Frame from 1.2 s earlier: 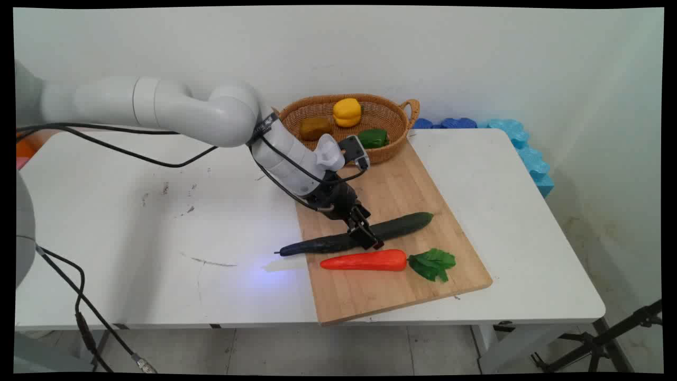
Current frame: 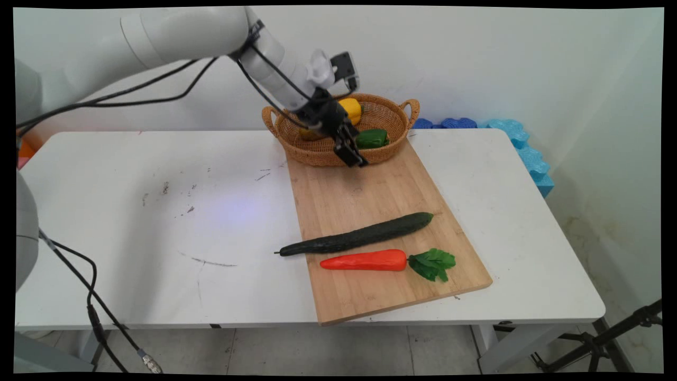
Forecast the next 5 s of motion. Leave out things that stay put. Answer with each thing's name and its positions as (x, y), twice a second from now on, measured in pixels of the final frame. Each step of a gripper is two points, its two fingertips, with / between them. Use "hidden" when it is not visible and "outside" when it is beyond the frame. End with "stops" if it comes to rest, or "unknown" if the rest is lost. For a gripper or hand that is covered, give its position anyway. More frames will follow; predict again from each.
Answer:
brown potato: (315, 128) (315, 128) (315, 128) (315, 128) (317, 125) (318, 120) (320, 116) (335, 124) (351, 134) (366, 157) (374, 182)
black robot gripper: (352, 166)/(366, 164) (334, 147)/(346, 145) (316, 128)/(327, 126) (311, 132)/(321, 130) (313, 130)/(321, 127) (316, 126)/(324, 123) (320, 122)/(327, 118) (336, 131)/(342, 125) (354, 141)/(359, 134) (371, 163)/(373, 155) (378, 184)/(379, 175)

